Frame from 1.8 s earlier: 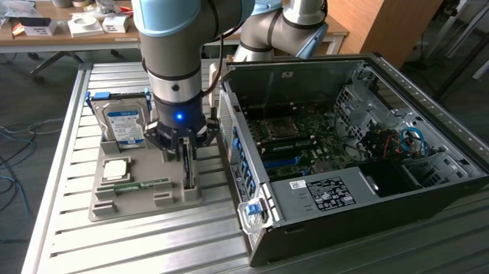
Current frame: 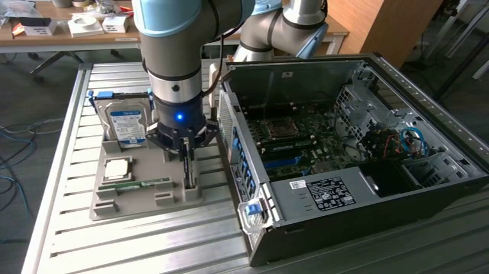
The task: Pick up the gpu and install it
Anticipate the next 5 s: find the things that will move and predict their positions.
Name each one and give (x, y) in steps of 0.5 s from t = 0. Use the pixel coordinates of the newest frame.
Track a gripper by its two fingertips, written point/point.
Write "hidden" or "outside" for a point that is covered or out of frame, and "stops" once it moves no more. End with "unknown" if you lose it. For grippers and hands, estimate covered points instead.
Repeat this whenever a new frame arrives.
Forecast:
graphics card: (186, 161) (186, 160) (186, 160) (186, 160) (186, 160) (186, 158) (185, 154) (185, 150) (184, 145) (184, 140) (183, 134)
gripper: (193, 157)/(184, 158) (192, 157)/(184, 158) (192, 157)/(184, 158) (192, 157)/(184, 158) (192, 156)/(184, 157) (192, 154)/(184, 154) (192, 150)/(183, 151) (191, 146)/(183, 146) (191, 141)/(182, 142) (190, 136)/(181, 136) (190, 130)/(181, 131)

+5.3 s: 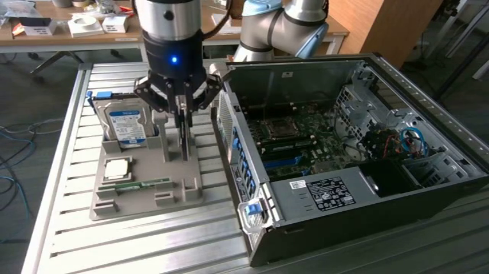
graphics card: (183, 129) (183, 122) (182, 115) (182, 109) (181, 103) (181, 98) (180, 94) (184, 93) (189, 92) (197, 91) (207, 91)
gripper: (190, 126)/(180, 126) (189, 118)/(180, 119) (189, 112)/(179, 113) (188, 105)/(178, 106) (188, 99)/(177, 100) (187, 93)/(177, 94) (187, 90)/(176, 90) (187, 90)/(176, 90) (191, 89)/(181, 90) (200, 89)/(190, 89) (209, 88)/(198, 88)

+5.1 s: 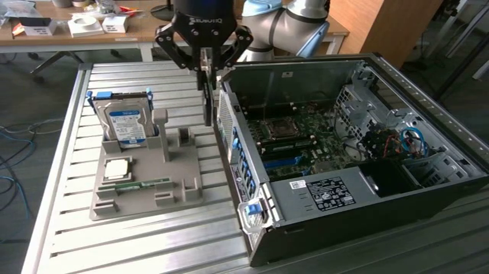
graphics card: (209, 91) (217, 89) (225, 89) (232, 88) (242, 87) (256, 85) (272, 84) (288, 82) (300, 80) (312, 79) (320, 78)
gripper: (210, 87)/(200, 88) (218, 86)/(208, 87) (226, 86)/(216, 86) (233, 85)/(224, 85) (242, 84)/(232, 84) (262, 82)/(253, 82) (281, 80)/(272, 80) (293, 78)/(284, 79) (304, 77)/(295, 78) (315, 76)/(306, 76) (325, 75)/(317, 75)

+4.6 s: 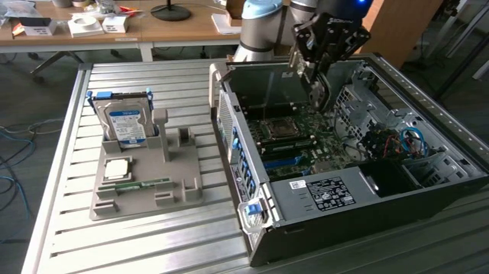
graphics card: (314, 78) (321, 78) (327, 77) (330, 77) (331, 76) (335, 76) stops
gripper: (317, 76)/(308, 76) (327, 75)/(318, 75) (335, 74)/(327, 75) (337, 74)/(329, 74) (338, 74)/(330, 74) (342, 74)/(335, 74) (346, 73)/(339, 74) stops

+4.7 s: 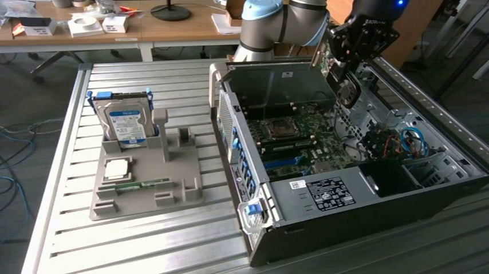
graphics card: (338, 75) (338, 75) (337, 75) (336, 75) (335, 75) (334, 75) (333, 76) (332, 76) stops

